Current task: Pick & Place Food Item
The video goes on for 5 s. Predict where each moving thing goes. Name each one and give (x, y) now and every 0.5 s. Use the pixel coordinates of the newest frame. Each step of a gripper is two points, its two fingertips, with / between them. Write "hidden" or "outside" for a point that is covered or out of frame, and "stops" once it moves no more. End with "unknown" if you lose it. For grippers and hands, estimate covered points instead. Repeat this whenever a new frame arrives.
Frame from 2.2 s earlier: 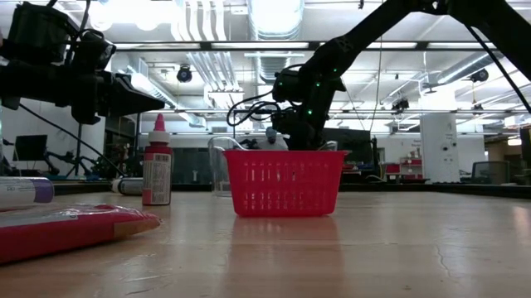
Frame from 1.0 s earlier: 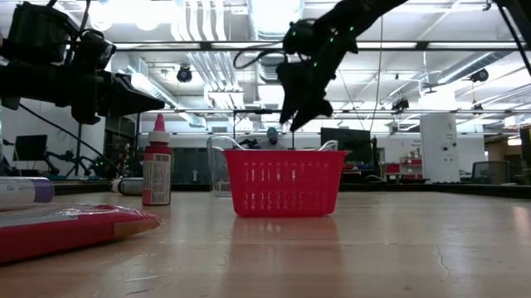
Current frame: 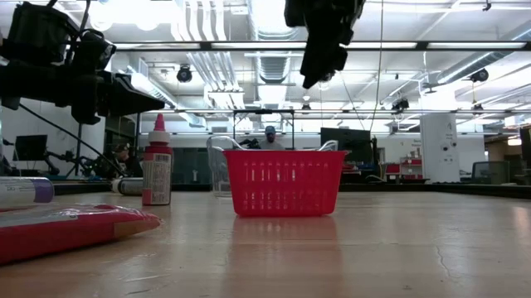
robot's right gripper: (305, 73)/(307, 86) (254, 67)/(262, 74) (226, 59)/(235, 66) (212, 69)/(221, 75) (186, 86)/(197, 93) (166, 114)/(179, 118) (155, 118)/(169, 122) (150, 122)/(164, 126) (148, 133)/(163, 137) (149, 135)/(161, 139) (152, 139)/(160, 140)

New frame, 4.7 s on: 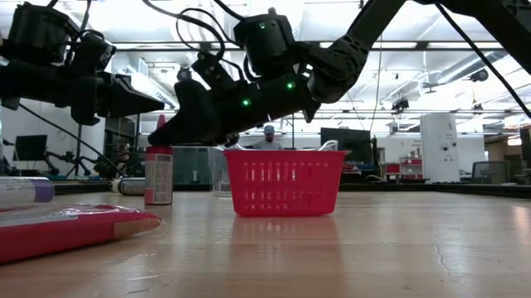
red glue bottle: (158, 164) (160, 163) (160, 163) (171, 148) (181, 133) (198, 126) (219, 124) (236, 127) (232, 149) (230, 157) (228, 164)
robot's right gripper: (150, 137)/(161, 140) (152, 139)/(160, 141) (153, 139)/(160, 141) (152, 132)/(159, 134) (166, 108)/(173, 112) (184, 81)/(190, 83) (219, 83)/(226, 83) (229, 111)/(236, 113) (224, 128)/(231, 131) (222, 148)/(229, 150) (221, 152)/(228, 155)

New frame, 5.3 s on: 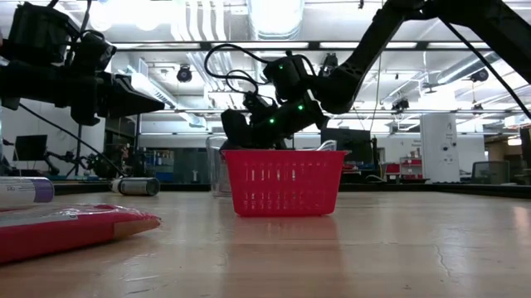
robot's right gripper: (220, 152)/(230, 155) (218, 151)/(231, 155) (217, 146)/(230, 150) (218, 129)/(230, 134) (220, 100)/(231, 104) (211, 83)/(222, 89) (256, 74)/(265, 79) (313, 59)/(318, 65) (334, 55)/(337, 62) stops

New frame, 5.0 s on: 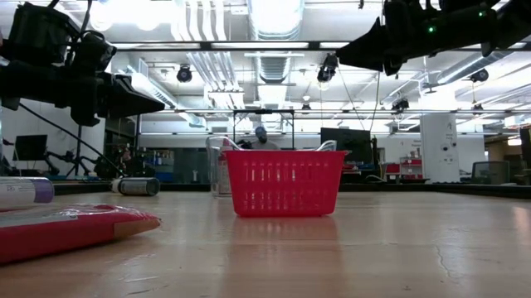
robot's left gripper: (165, 106)/(165, 107) (166, 102)/(165, 102) (172, 93)/(172, 92) (157, 123)/(158, 123) (156, 138)/(159, 138) (148, 141)/(155, 139) (136, 163)/(136, 164) (148, 166)/(146, 171) (147, 174)/(143, 178) (143, 187)/(139, 191) (143, 188)/(141, 191)

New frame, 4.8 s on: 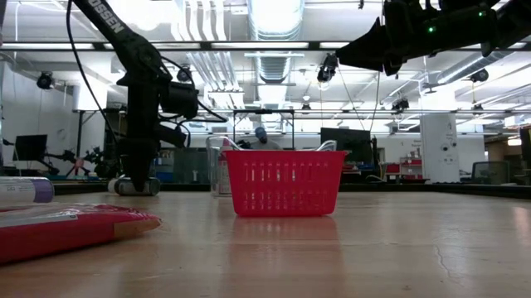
dark bottle with white label: (134, 186) (136, 182) (138, 177) (157, 146) (192, 114) (217, 114) (233, 129) (247, 142) (248, 149) hidden hidden
robot's left gripper: (144, 188)/(140, 192) (144, 188)/(142, 191) (145, 187)/(143, 189) (164, 151)/(165, 152) (202, 102)/(204, 102) (229, 110)/(231, 111) (248, 124)/(250, 124) (249, 140)/(251, 141) (249, 154)/(251, 154) (248, 169)/(251, 170) (249, 172)/(252, 173)

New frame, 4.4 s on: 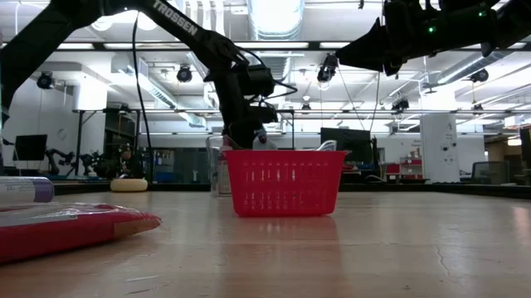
robot's left gripper: (249, 166)/(251, 167) (249, 172)/(252, 173) (249, 173)/(252, 173) (246, 174)/(249, 174) (245, 175)/(249, 174) (245, 175)/(249, 174) (254, 143)/(258, 141) (228, 96)/(231, 90) (183, 98)/(189, 90) (166, 100)/(178, 90) (87, 110)/(105, 104)

